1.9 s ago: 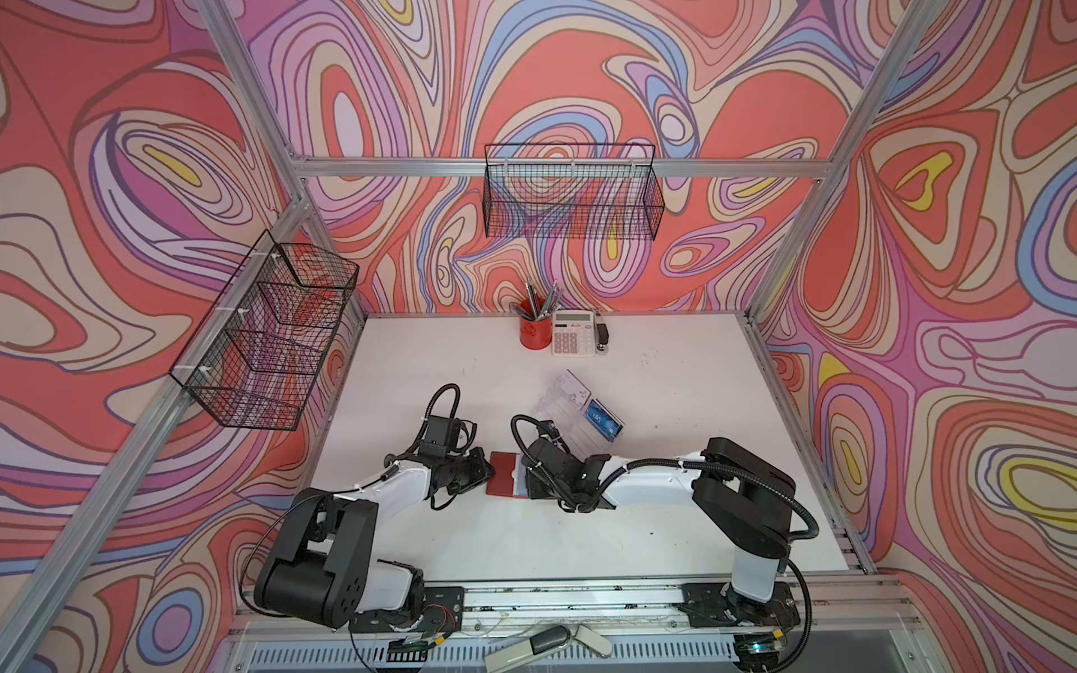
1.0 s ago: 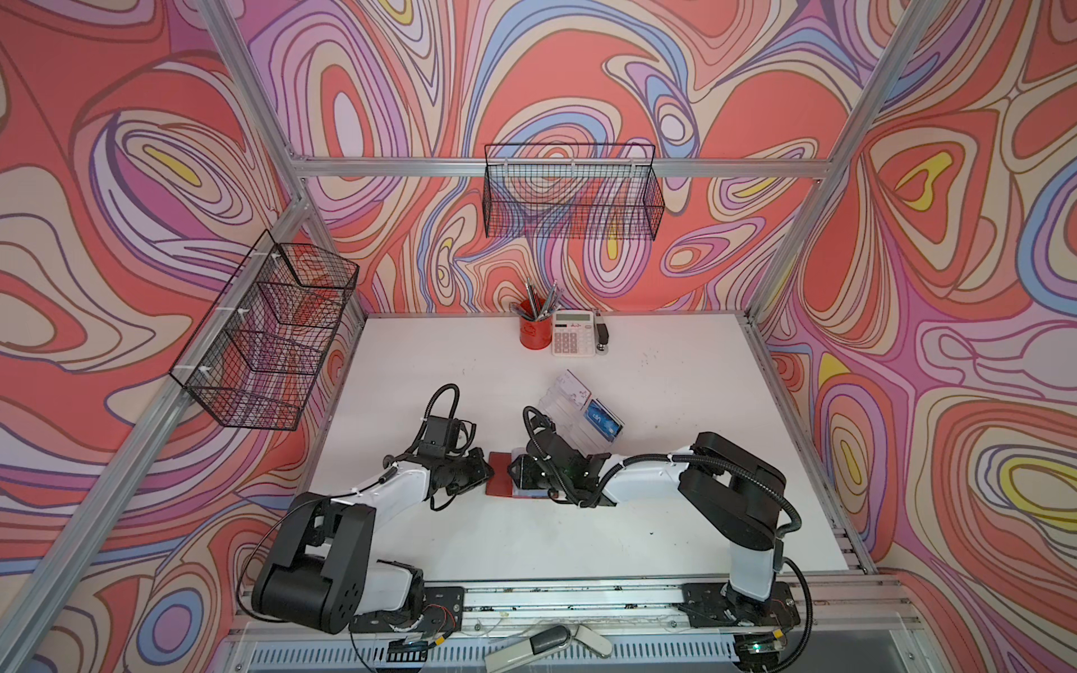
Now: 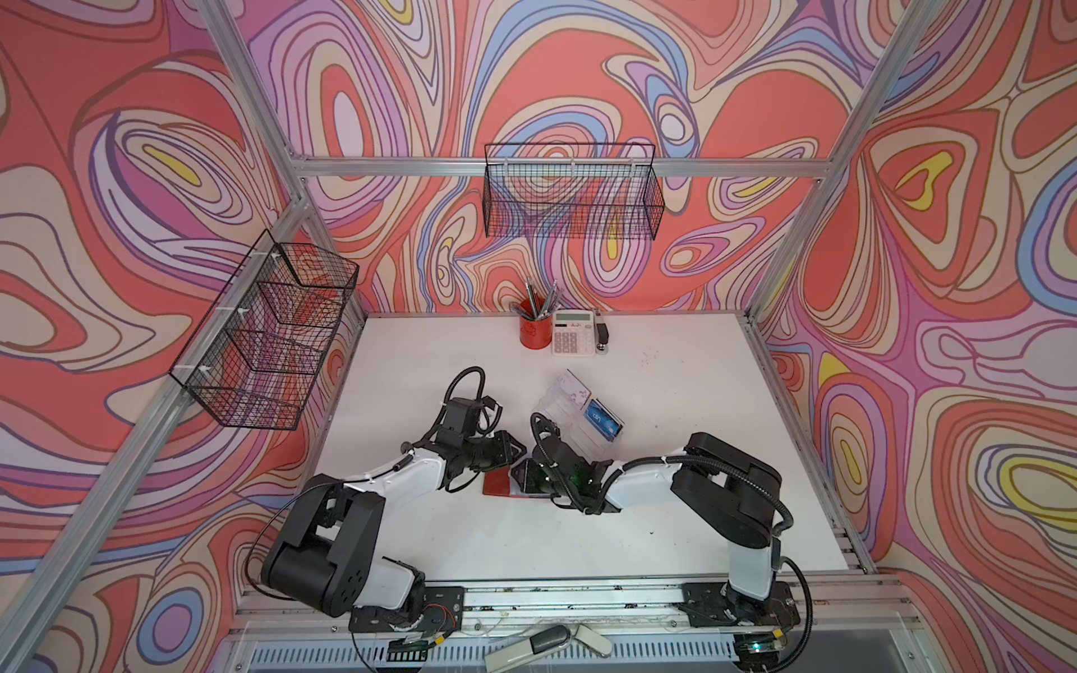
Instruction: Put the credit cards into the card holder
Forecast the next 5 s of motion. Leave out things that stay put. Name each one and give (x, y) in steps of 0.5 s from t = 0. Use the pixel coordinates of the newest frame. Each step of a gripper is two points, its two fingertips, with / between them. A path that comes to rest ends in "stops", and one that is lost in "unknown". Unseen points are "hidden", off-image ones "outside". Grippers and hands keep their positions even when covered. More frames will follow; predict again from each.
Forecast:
left gripper: (525, 449)/(515, 461) (524, 451)/(514, 462) (524, 453)/(514, 464) (521, 454)/(511, 464) (511, 448)/(503, 461) (497, 444)/(493, 460) (484, 443)/(483, 462) stops
right gripper: (513, 469)/(518, 485) (517, 470)/(523, 485) (522, 471)/(528, 486) (517, 470)/(524, 485) (508, 467)/(515, 483) (513, 449)/(521, 467) (527, 420)/(536, 444) (568, 380)/(575, 407) (632, 345)/(635, 367) (617, 394)/(628, 408) (608, 405)/(618, 418)

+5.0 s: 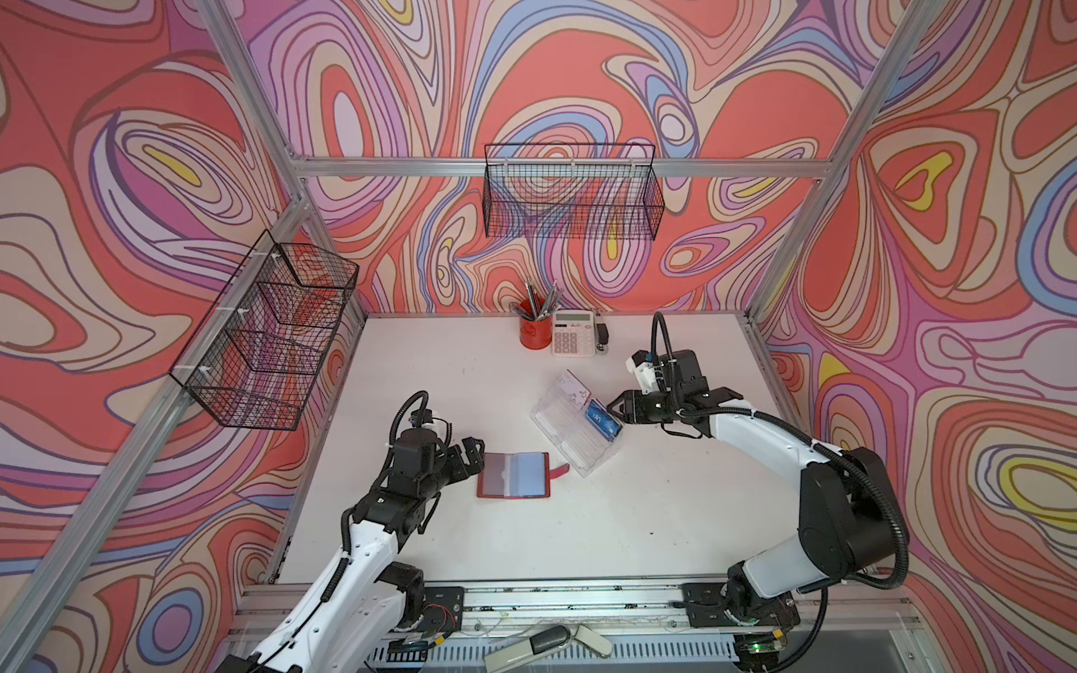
blue credit card: (602, 419) (602, 419) (602, 419) (601, 419) (601, 418) (600, 417) (600, 415) (618, 402) (628, 397) (608, 411) (556, 450)
right gripper: (608, 405)/(618, 419) (604, 405)/(614, 421) (601, 407)/(611, 422) (597, 409)/(607, 423) (596, 410)/(605, 422) (596, 409)/(605, 420) (601, 407)/(607, 418) (621, 398)/(624, 410) (631, 394)/(634, 408) (612, 406)/(618, 419) (561, 443)/(566, 456)

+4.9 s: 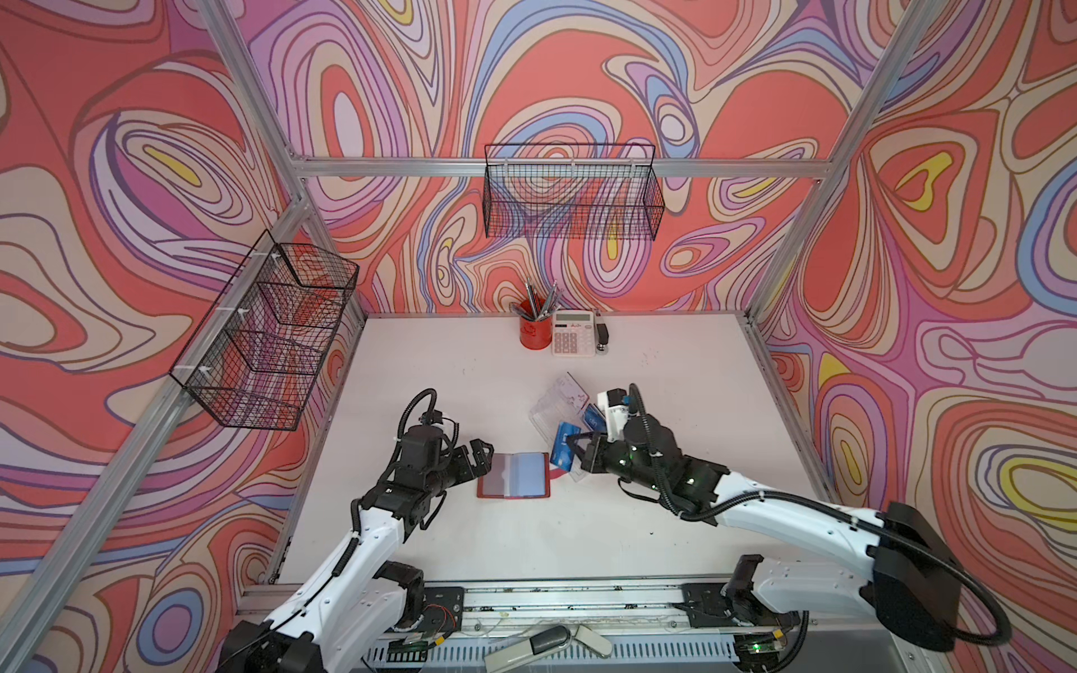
blue credit card: (564, 446) (528, 466) (520, 471) (514, 473) (513, 474) (510, 474) (514, 471) (519, 468) (520, 469) (513, 471) (509, 469)
right gripper: (569, 439)/(574, 453) (531, 458)/(535, 470) (523, 465)/(526, 476) (519, 467)/(522, 478) (518, 469)/(522, 479) (515, 466)/(519, 478) stops

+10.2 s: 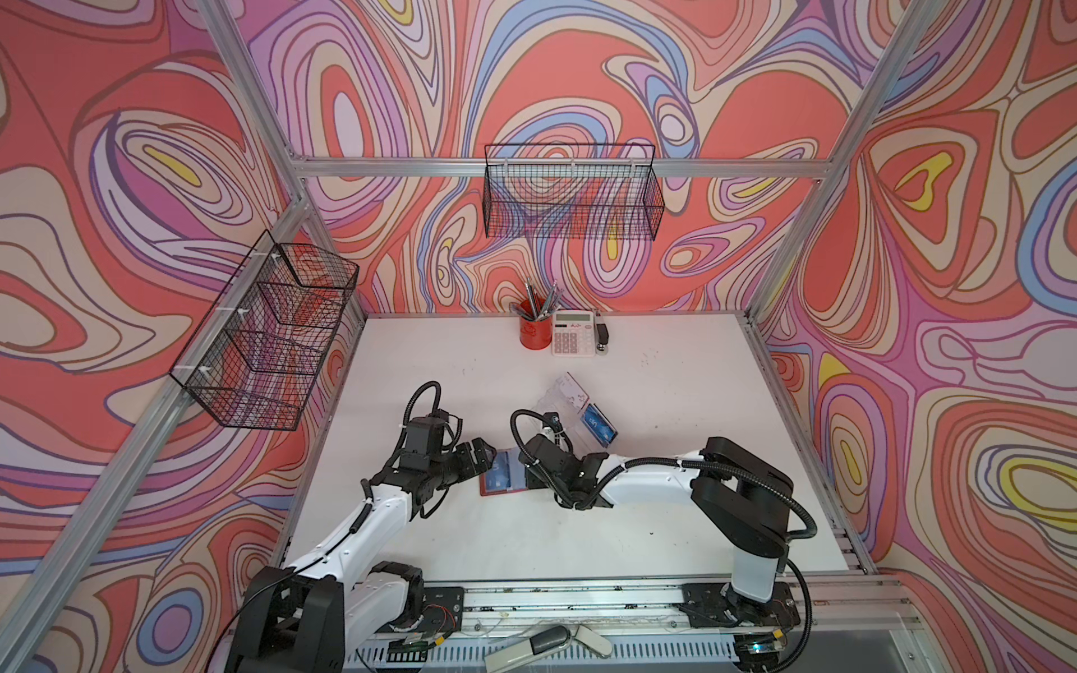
left gripper: (493, 448)/(490, 466) (493, 448)/(490, 466) (493, 448)/(490, 466) (498, 444)/(491, 463) (512, 445)/(505, 461) (514, 451)/(506, 463) (515, 454)/(507, 464) (512, 451)/(504, 463) (495, 445)/(491, 462) (474, 443)/(475, 464) (465, 445)/(468, 466)
right gripper: (523, 471)/(527, 486) (522, 471)/(525, 486) (520, 471)/(523, 486) (509, 476)/(514, 491) (509, 478)/(512, 492) (510, 480)/(514, 494) (522, 480)/(525, 495) (511, 470)/(517, 487) (497, 470)/(507, 487) (490, 468)/(502, 486) (485, 464)/(498, 485)

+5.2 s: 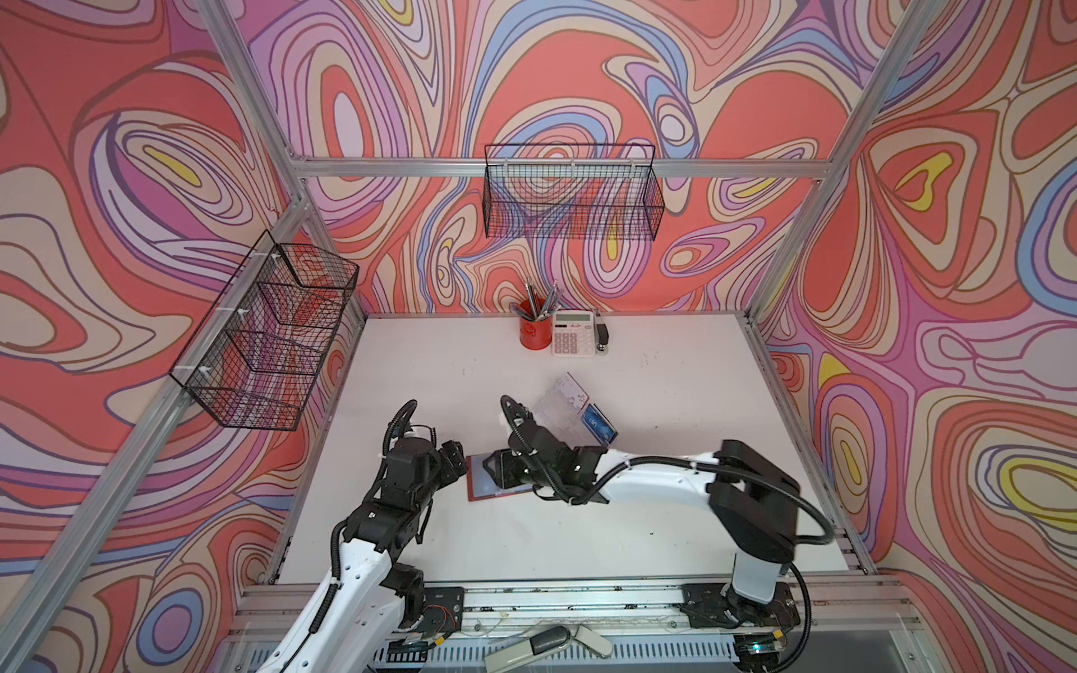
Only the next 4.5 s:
teal credit card: (599, 424) (599, 424) (599, 424) (599, 424) (597, 424) (596, 424) (596, 422) (597, 418) (611, 410) (570, 415)
right gripper: (483, 463)/(496, 485) (587, 373)/(599, 397) (604, 393)/(615, 410) (594, 411)/(606, 424) (592, 417)/(601, 429) (591, 418)/(599, 430) (591, 416)/(599, 427) (597, 412)/(602, 423) (614, 405)/(618, 418) (574, 411)/(579, 425)

